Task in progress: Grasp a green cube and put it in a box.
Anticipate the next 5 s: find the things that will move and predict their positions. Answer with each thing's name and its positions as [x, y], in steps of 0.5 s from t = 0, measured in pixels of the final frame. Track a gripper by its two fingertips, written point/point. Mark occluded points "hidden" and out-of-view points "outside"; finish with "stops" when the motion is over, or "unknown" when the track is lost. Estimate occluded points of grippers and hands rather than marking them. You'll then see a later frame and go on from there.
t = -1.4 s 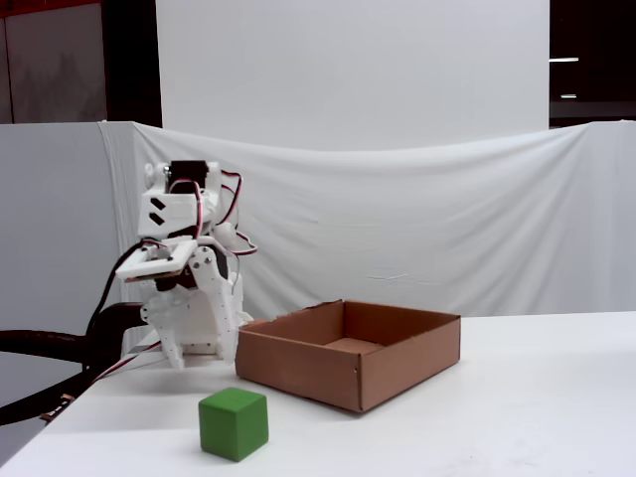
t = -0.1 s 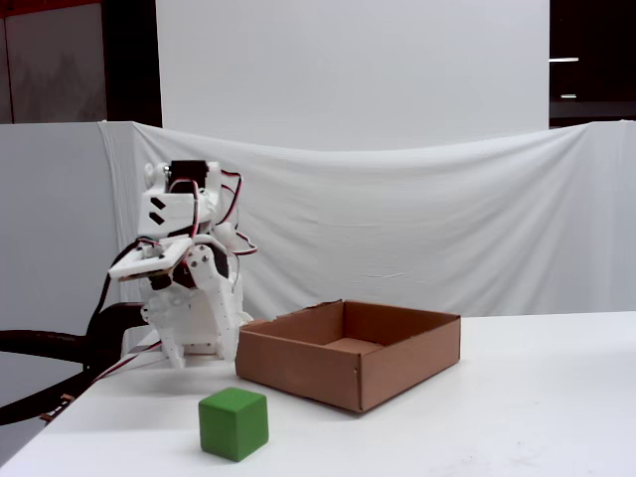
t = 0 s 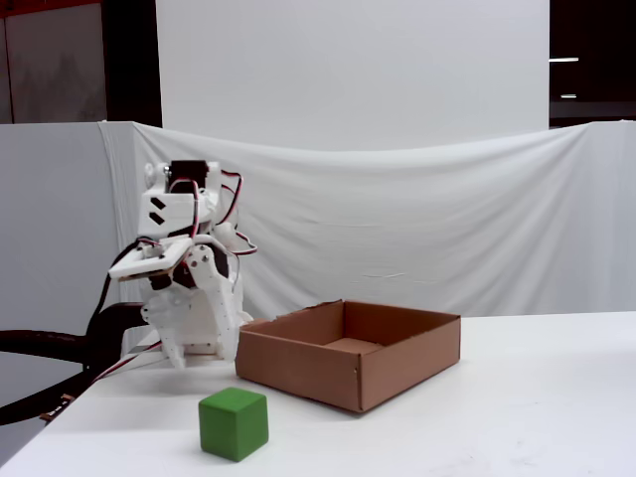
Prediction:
green cube: [234, 423] [234, 423] [234, 423] [234, 423] [234, 423] [234, 423] [233, 423] [227, 417] [224, 366] [271, 291] [315, 266]
gripper: [184, 391]/[200, 390] [158, 360]/[172, 359] [151, 382]/[154, 386] [208, 398]/[221, 418] [227, 421]/[246, 446] [218, 429]/[233, 455] [220, 437]/[230, 453] [220, 436]/[224, 442] [217, 398]/[221, 402] [245, 315]/[255, 315] [285, 287]/[295, 286]

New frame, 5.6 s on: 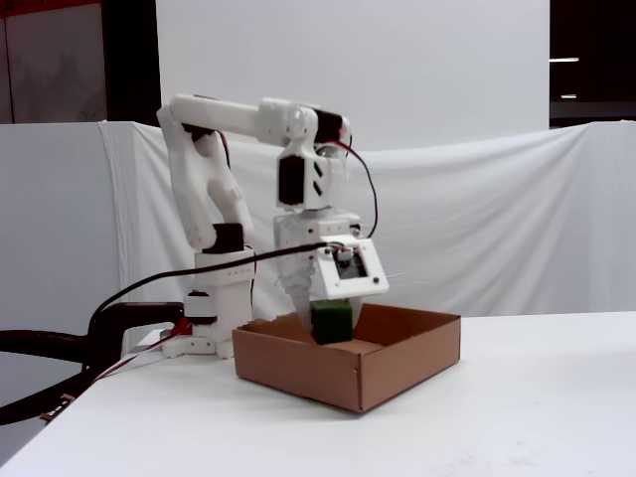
green cube: [331, 321] [338, 350] stops
gripper: [301, 337]/[311, 337] [308, 367]/[318, 368] [309, 370]/[339, 372] [298, 359]/[342, 362] [296, 325]/[342, 323] [279, 290]/[307, 281] [196, 335]/[200, 334] [182, 377]/[184, 376] [185, 389]/[187, 389] [187, 390]/[197, 390] [189, 391]/[202, 390]

